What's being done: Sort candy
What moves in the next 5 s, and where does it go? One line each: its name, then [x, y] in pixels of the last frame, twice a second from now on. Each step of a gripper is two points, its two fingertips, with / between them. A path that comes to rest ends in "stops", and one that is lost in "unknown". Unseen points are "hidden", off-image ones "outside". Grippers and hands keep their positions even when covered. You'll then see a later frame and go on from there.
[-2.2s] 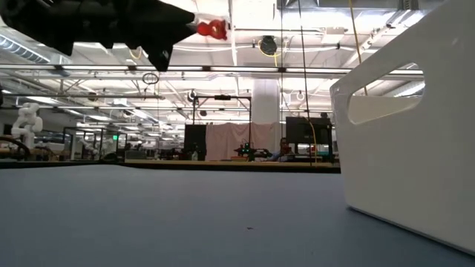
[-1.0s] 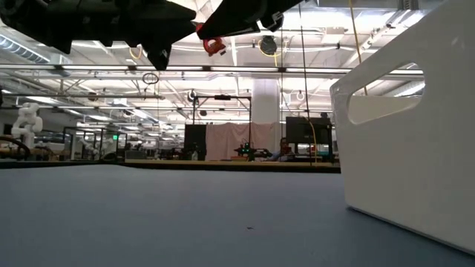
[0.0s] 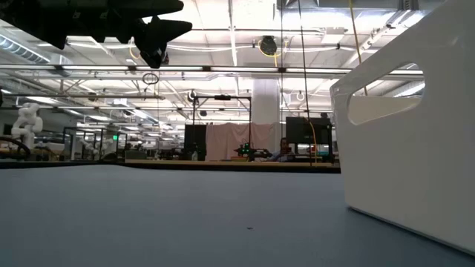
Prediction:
robot's left gripper: [190, 25]/[181, 6] [189, 30]/[180, 11] [190, 30]/[181, 12] [190, 31]/[181, 12] [189, 33]/[181, 15] [191, 38]/[185, 21] [193, 26]/[186, 8] outside [200, 11]/outside [202, 26]/[202, 18] [198, 38]/[197, 36]
robot's right gripper: outside outside outside outside outside outside outside outside outside outside [353, 31]/[353, 31]

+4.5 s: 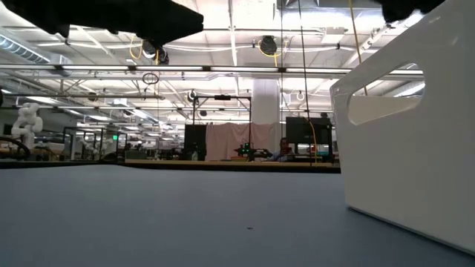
robot's left gripper: [202, 26]/[202, 18] [198, 38]/[197, 36] [192, 51]/[192, 51] [179, 56]/[179, 56] [163, 57]/[163, 57] [162, 60]/[162, 60] [162, 59]/[162, 59] [162, 55]/[162, 55] [161, 54]/[161, 54] [151, 47]/[151, 47] [140, 49]/[140, 49]
robot's right gripper: outside [353, 31]/[353, 31] [356, 56]/[356, 56] [360, 70]/[360, 70] [375, 76]/[375, 76] [382, 67]/[382, 67] [391, 51]/[391, 51] [391, 56]/[391, 56] [382, 63]/[382, 63] [387, 63]/[387, 63] [386, 67]/[386, 67]

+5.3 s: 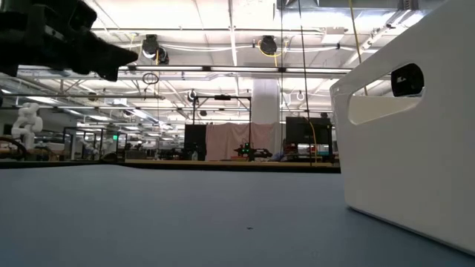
robot's left gripper: [136, 55]/[136, 55] [131, 66]/[131, 66] [128, 70]/[128, 70] [121, 68]/[121, 68] [122, 66]/[122, 66] [122, 70]/[122, 70] [123, 71]/[123, 70] [121, 63]/[121, 63] stops

